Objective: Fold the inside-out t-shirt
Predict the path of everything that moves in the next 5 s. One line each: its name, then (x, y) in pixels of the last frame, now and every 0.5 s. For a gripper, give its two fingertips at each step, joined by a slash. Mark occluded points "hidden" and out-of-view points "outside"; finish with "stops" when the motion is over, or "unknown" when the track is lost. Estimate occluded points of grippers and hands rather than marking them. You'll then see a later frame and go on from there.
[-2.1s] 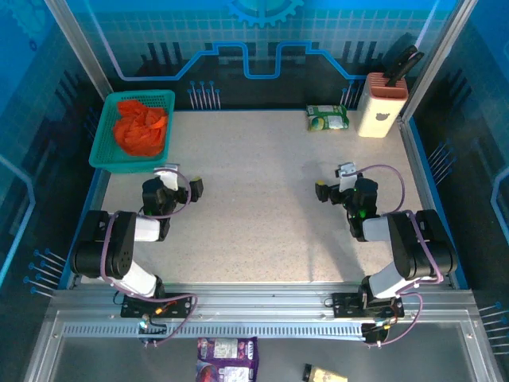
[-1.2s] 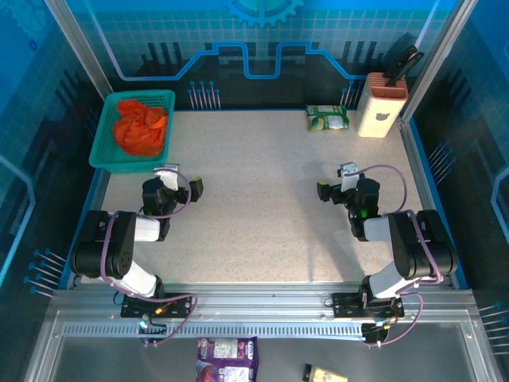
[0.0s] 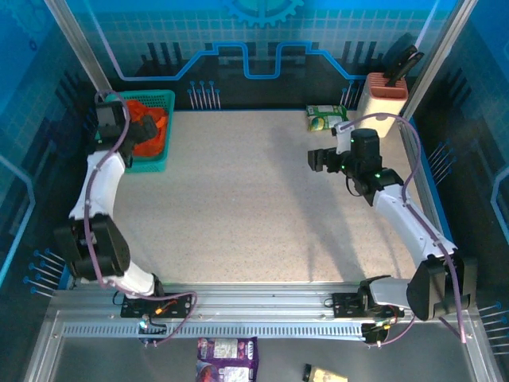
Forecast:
orange t-shirt: (141, 128) (141, 129) (142, 129) (185, 152) (228, 175) (264, 193) (266, 192) (269, 192) stops
robot's left gripper: (121, 135)/(148, 125) (135, 139)/(149, 130) (151, 136)/(151, 136) (137, 97)/(137, 97) (190, 81)/(190, 81) (265, 171)/(275, 173) (226, 179)/(238, 178) (220, 198)/(234, 195) (220, 192)/(234, 189) (217, 185)/(231, 183) (211, 184)/(226, 181)
robot's right gripper: (313, 153)/(340, 148) (295, 173)/(322, 163) (295, 181)/(323, 172) (300, 179)/(328, 170) (318, 169)/(350, 163) (320, 177)/(350, 175) (305, 193)/(324, 192) (310, 182)/(316, 182) (315, 161)/(316, 161) (304, 170)/(318, 170) (308, 172)/(308, 172)

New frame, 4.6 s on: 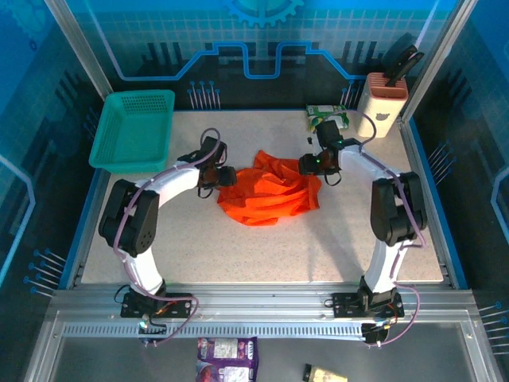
orange t-shirt: (269, 189) (268, 188) (277, 155) (291, 99) (284, 156) (283, 167) stops
robot's left gripper: (216, 182)/(231, 180) (212, 186)/(226, 184) (221, 157)/(221, 157) (221, 60)/(221, 60) (208, 133)/(217, 131) (254, 175)/(264, 178) (262, 223)/(270, 233) (262, 205)/(270, 217) (271, 216)/(279, 228) (274, 211)/(276, 214) (270, 209)/(275, 215)
robot's right gripper: (303, 170)/(317, 170) (308, 171)/(309, 171) (321, 147)/(322, 147) (361, 104)/(362, 104) (263, 183)/(273, 176) (307, 199)/(320, 199) (321, 202)/(332, 207) stops

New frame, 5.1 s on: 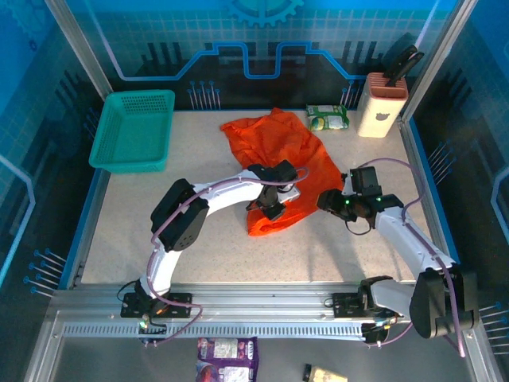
robot's left gripper: (271, 211)/(274, 215) (276, 211)/(276, 211) (274, 191)/(274, 191) (275, 193)/(275, 193) (269, 185)/(269, 186) (265, 190)/(265, 190) (265, 189)/(265, 189) (281, 189)/(295, 199) (289, 177)/(311, 192) (278, 183)/(286, 191) (287, 186)/(287, 186)
robot's right gripper: (319, 202)/(330, 208) (312, 204)/(323, 210) (299, 205)/(310, 216) (291, 189)/(300, 206) (296, 180)/(298, 198) (316, 175)/(315, 188) (321, 173)/(321, 175) (318, 174)/(318, 174) (316, 169)/(316, 169) (323, 166)/(323, 166) (327, 169)/(328, 170)

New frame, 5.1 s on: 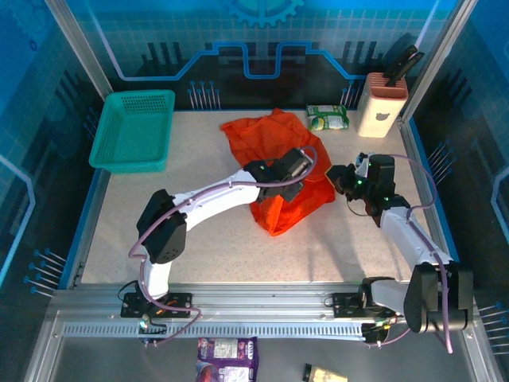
orange t-shirt: (282, 167) (282, 166) (281, 166) (278, 175) (275, 184) (272, 193) (271, 196) (271, 198) (273, 194) (266, 195) (251, 204)
robot's left gripper: (289, 181)/(289, 182) (294, 166)/(294, 166) (293, 172)/(293, 172) (303, 176)/(303, 176) (320, 182)/(320, 182) (304, 177)/(305, 177) (244, 156)/(245, 156) (237, 182)/(237, 182) (212, 185)/(213, 185) (194, 173)/(194, 172) (195, 172)/(195, 172)
robot's right gripper: (326, 172)/(327, 174) (309, 206)/(311, 207) (287, 210)/(288, 210) (275, 183)/(280, 181) (243, 183)/(263, 174) (257, 196)/(265, 192) (278, 202)/(279, 202) (282, 182)/(283, 182) (305, 175)/(306, 175) (329, 188)/(334, 188) (324, 206)/(328, 206)

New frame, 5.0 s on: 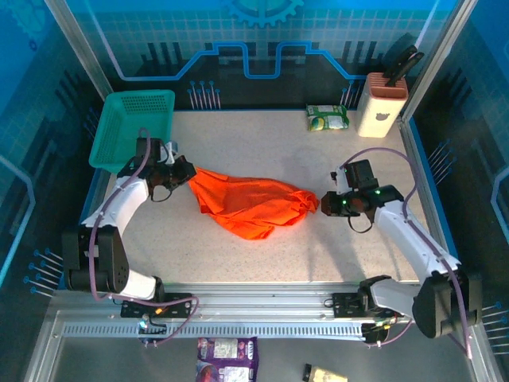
orange t-shirt: (251, 204) (251, 204) (248, 204) (247, 204) (247, 204) (248, 204) (252, 203) (262, 202) (273, 201) (282, 201) (282, 201)
robot's left gripper: (195, 172)/(196, 172) (192, 179)/(198, 176) (180, 191)/(192, 186) (188, 227)/(198, 222) (202, 231)/(207, 223) (209, 222)/(212, 216) (211, 221)/(212, 218) (196, 170)/(196, 170) (198, 160)/(198, 160) (213, 192)/(218, 189) (215, 201)/(225, 197)
robot's right gripper: (323, 206)/(328, 206) (299, 196)/(310, 198) (301, 191)/(302, 191) (305, 187)/(305, 187) (306, 186)/(306, 186) (307, 185)/(307, 185) (308, 184)/(309, 184) (325, 160)/(325, 161) (349, 173)/(349, 174) (346, 193)/(346, 194) (345, 195)/(346, 195)

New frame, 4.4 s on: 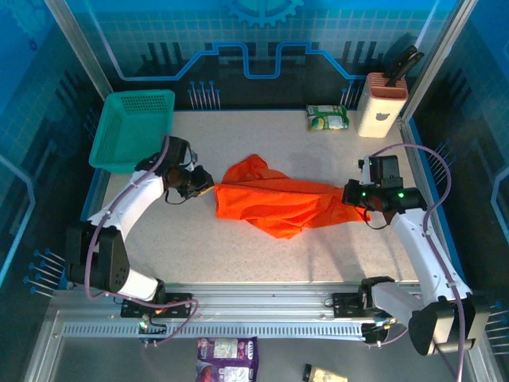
orange t-shirt: (282, 201) (282, 201) (282, 201) (282, 201) (282, 201) (281, 200) (275, 188) (271, 158) (270, 154) (267, 204) (267, 209)
robot's left gripper: (209, 188)/(213, 186) (214, 199)/(222, 196) (216, 199)/(227, 192) (222, 190)/(230, 184) (220, 187)/(228, 183) (220, 187)/(222, 186) (214, 154)/(214, 154) (185, 101)/(185, 101) (176, 85)/(176, 85) (224, 170)/(224, 170) (231, 148)/(232, 148)
robot's right gripper: (346, 192)/(347, 192) (345, 195)/(346, 195) (344, 195)/(345, 195) (344, 195)/(345, 195) (344, 194)/(345, 194) (345, 193)/(345, 193) (348, 183)/(349, 183) (387, 118)/(388, 118) (375, 129)/(376, 129) (349, 202)/(349, 202) (350, 199)/(351, 199)

